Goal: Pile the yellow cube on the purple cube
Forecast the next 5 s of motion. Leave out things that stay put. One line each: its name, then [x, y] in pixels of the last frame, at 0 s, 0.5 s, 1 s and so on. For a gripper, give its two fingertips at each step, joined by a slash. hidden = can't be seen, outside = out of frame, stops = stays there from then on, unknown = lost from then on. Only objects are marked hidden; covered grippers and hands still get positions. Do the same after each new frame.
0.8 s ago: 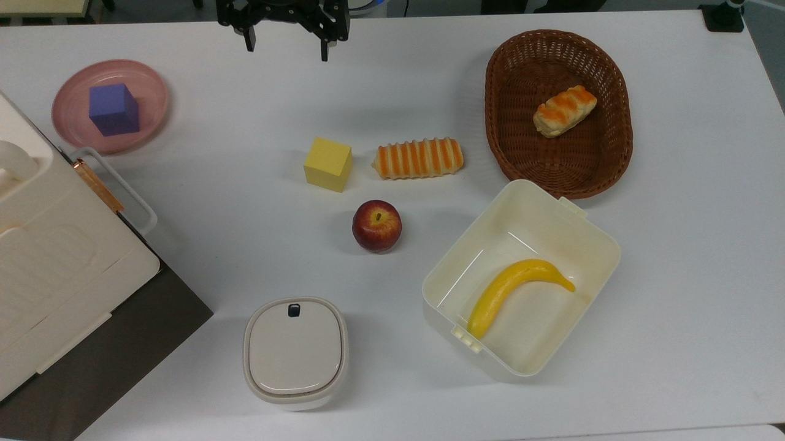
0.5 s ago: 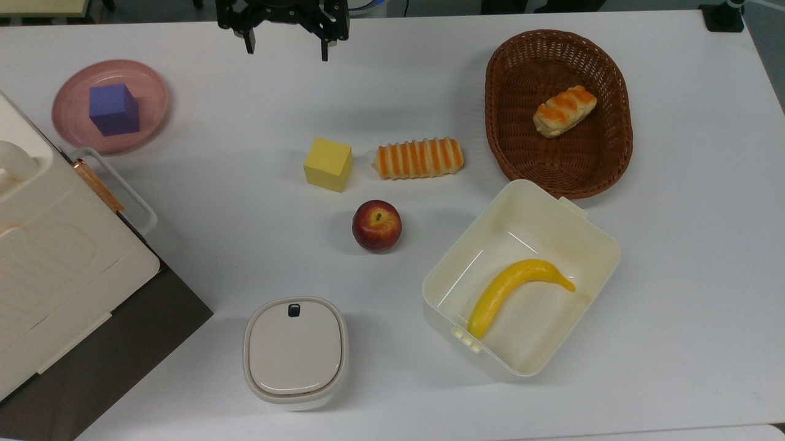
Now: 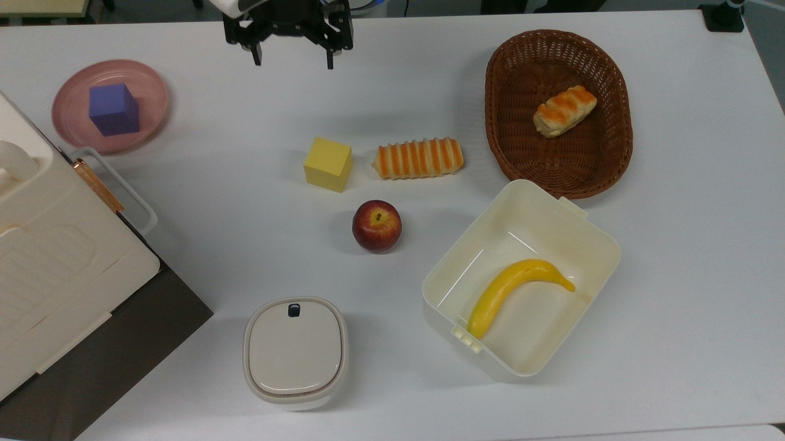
yellow cube: [329, 164] [329, 164] [329, 164] [329, 164] [324, 163] [255, 134] [166, 99] [118, 87] [100, 85] stops
gripper: [261, 60]/[326, 63] [284, 100]/[345, 98] [304, 133]/[358, 135] [307, 153]/[358, 161] [315, 157]/[348, 162] [247, 125]/[280, 128] [136, 87]/[168, 85] [98, 78]/[131, 74] [79, 77]/[113, 74] [63, 75]/[113, 70] [43, 70]/[103, 66]

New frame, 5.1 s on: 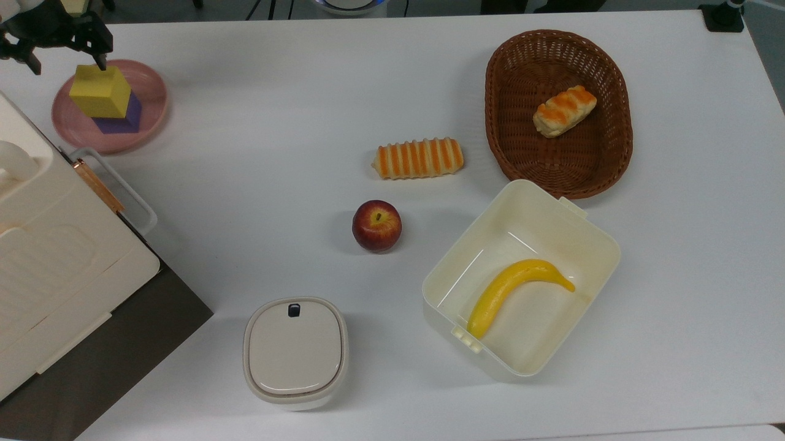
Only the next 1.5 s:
gripper: [40, 68]/[100, 65] [64, 61]/[127, 57] [179, 67]/[245, 71] [256, 69]/[321, 76]

